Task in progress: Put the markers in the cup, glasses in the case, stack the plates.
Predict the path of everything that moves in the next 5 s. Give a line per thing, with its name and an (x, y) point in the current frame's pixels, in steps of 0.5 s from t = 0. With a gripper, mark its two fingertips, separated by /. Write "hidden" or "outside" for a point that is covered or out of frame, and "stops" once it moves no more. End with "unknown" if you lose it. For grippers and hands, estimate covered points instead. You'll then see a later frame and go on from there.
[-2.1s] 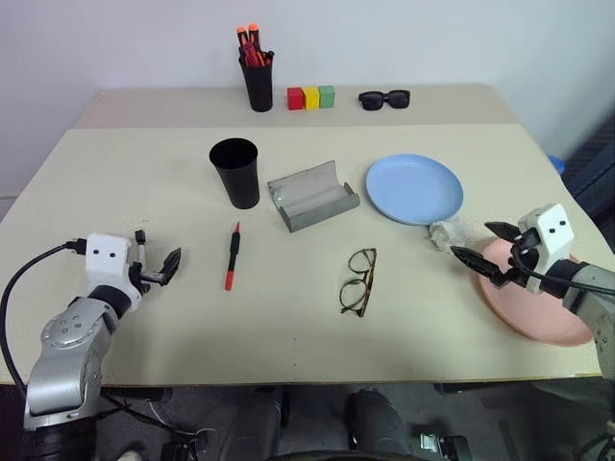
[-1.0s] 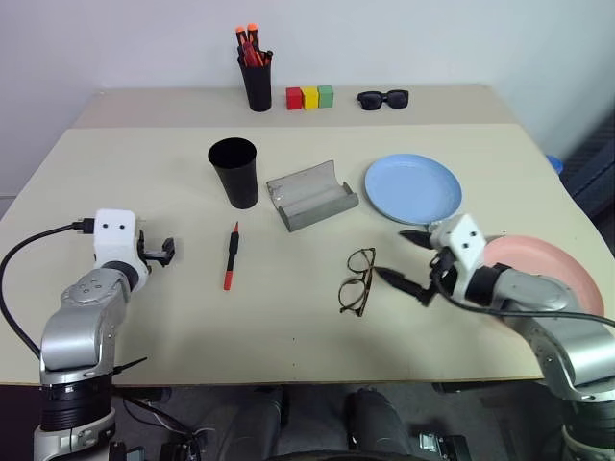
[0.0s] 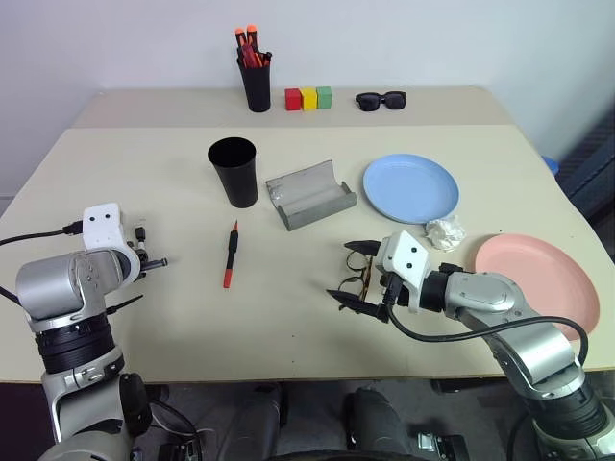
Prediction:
white marker with black grip: (142, 261) (173, 168) (214, 93) (231, 123) (227, 140) hidden (243, 178) (245, 177) (249, 177) hidden hidden
red and black marker: (233, 255) (231, 255) (230, 255) hidden hidden (229, 255) (229, 255) (230, 254) (232, 250) (229, 187) (226, 125)
left gripper: (137, 255)/(146, 255) (169, 171)/(178, 170) (211, 103)/(219, 102) (225, 127)/(236, 126) (213, 135)/(234, 133) (186, 136)/(235, 134) (175, 185)/(228, 185) (208, 246)/(242, 247) (227, 243)/(236, 244) (225, 191)/(234, 192) (222, 140)/(232, 140)
right gripper: (326, 290)/(343, 245) (324, 241)/(352, 205) (322, 192)/(361, 167) (322, 194)/(361, 168) (322, 193)/(362, 167) (326, 203)/(363, 174) (340, 246)/(366, 206) (336, 261)/(357, 220) (332, 266)/(353, 226) (319, 227)/(348, 193) (306, 188)/(344, 160)

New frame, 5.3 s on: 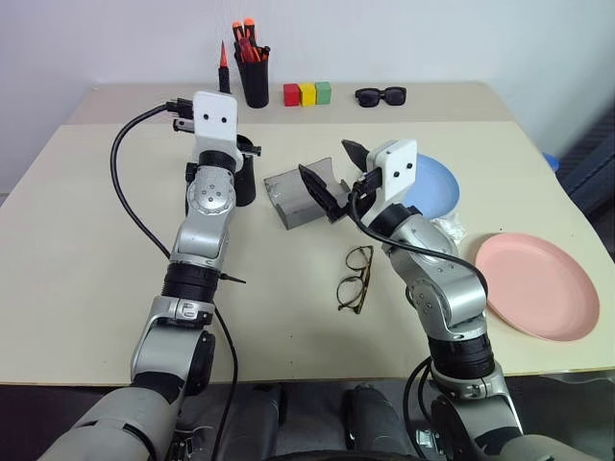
red and black marker: (225, 87) (222, 114) (220, 146) (221, 162) (225, 160) (228, 159) (227, 158) (227, 158) (219, 158) stops
gray glasses case: (308, 194) (307, 194) (306, 194) (307, 194) (312, 194) (307, 193) (304, 218) (301, 242) (296, 247) (262, 261) (253, 264)
tortoiseshell eyeglasses: (356, 279) (354, 279) (352, 278) (353, 278) (356, 278) (358, 279) (358, 279) (358, 279) (355, 278) (341, 286) (336, 289)
left gripper: (221, 109)/(231, 109) (233, 125)/(256, 130) (248, 143)/(288, 152) (265, 175)/(307, 188) (292, 196)/(316, 208) (309, 212)/(318, 223) (302, 232)/(307, 250) (295, 252)/(296, 277) (278, 241)/(284, 280) (261, 248)/(272, 290) (245, 255)/(260, 296)
right gripper: (299, 164)/(341, 140) (315, 178)/(356, 151) (336, 194)/(373, 163) (354, 223)/(386, 187) (364, 259)/(389, 218) (369, 280)/(390, 239) (367, 280)/(391, 250) (366, 280)/(391, 260) (351, 275)/(380, 266) (357, 271)/(372, 266) (363, 268)/(376, 258)

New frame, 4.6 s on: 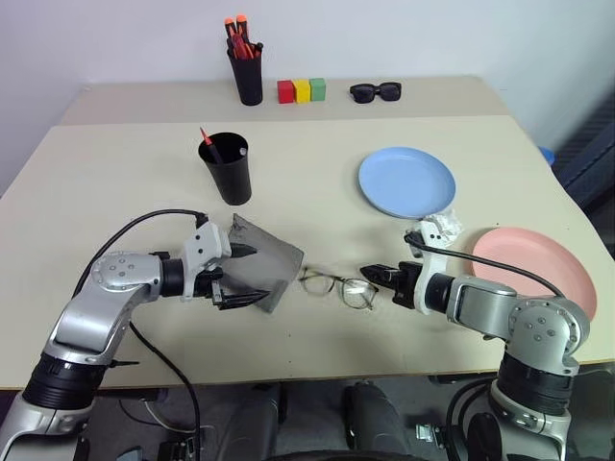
gray glasses case: (254, 264) (253, 264) (253, 264) (253, 264) (253, 264) (261, 276) (272, 290) (275, 292) (281, 272) (306, 244) (310, 251)
tortoiseshell eyeglasses: (337, 288) (335, 289) (335, 289) (338, 280) (341, 264) (341, 259) (349, 255) (358, 260) (368, 257) (376, 245) (348, 238)
left gripper: (258, 251)/(270, 293) (242, 256)/(258, 297) (248, 261)/(260, 305) (227, 244)/(246, 282) (186, 218)/(219, 241) (204, 251)/(225, 279) (233, 273)/(239, 317) (248, 299)/(246, 336) (258, 294)/(263, 306) (294, 257)/(298, 274) (271, 253)/(275, 278)
right gripper: (359, 270)/(371, 266) (364, 268)/(377, 255) (341, 283)/(360, 273) (337, 274)/(349, 269) (341, 257)/(344, 254) (342, 252)/(345, 249) (350, 248)/(353, 244) (359, 252)/(361, 248) (369, 250)/(372, 246) (377, 237)/(380, 233) (349, 230)/(352, 226)

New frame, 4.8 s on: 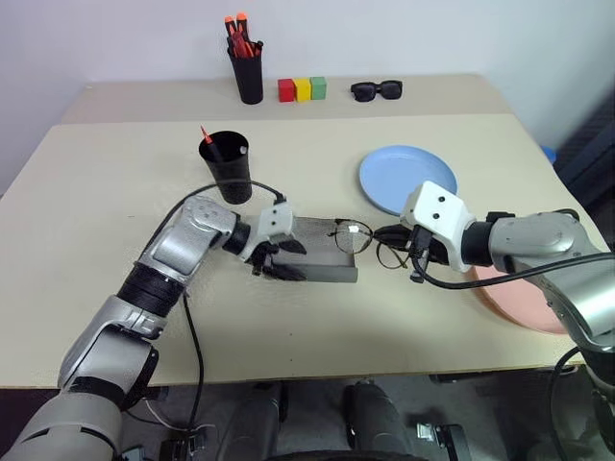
gray glasses case: (310, 251) (310, 251) (315, 251) (320, 251) (318, 254) (313, 265) (308, 276) (307, 279) (310, 280) stops
tortoiseshell eyeglasses: (371, 244) (313, 230) (316, 240) (319, 251) (317, 256) hidden hidden hidden hidden hidden hidden
blue plate: (408, 182) (408, 182) (412, 183) (415, 183) (411, 182) (409, 182) (407, 182) (417, 155) (491, 205) (539, 270) (546, 282)
left gripper: (307, 253)/(307, 279) (217, 253)/(228, 277) (252, 232)/(259, 249) (286, 212)/(291, 220) (319, 198)/(322, 201) (310, 214)/(313, 217) (302, 229)/(304, 233) (293, 239)/(295, 243) (311, 242)/(312, 246) (322, 243)/(324, 247) (320, 245)/(322, 249)
right gripper: (372, 235)/(375, 231) (314, 222)/(317, 218) (320, 235)/(325, 221) (326, 248)/(333, 225) (345, 256)/(353, 229) (370, 237)/(377, 218) (396, 217)/(402, 206) (403, 196)/(408, 189) (470, 246)/(476, 237) (477, 269)/(497, 244) (447, 250)/(470, 223)

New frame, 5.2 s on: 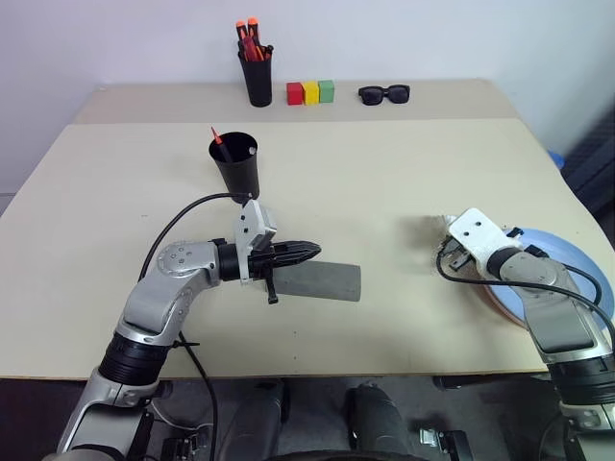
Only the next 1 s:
crumpled white paper: (455, 231) (528, 259) (523, 287)
left gripper: (319, 247)/(321, 251) (330, 252)/(331, 255) (283, 236)/(285, 239)
right gripper: (442, 245)/(462, 224) (521, 270)/(539, 252) (495, 256)/(527, 229)

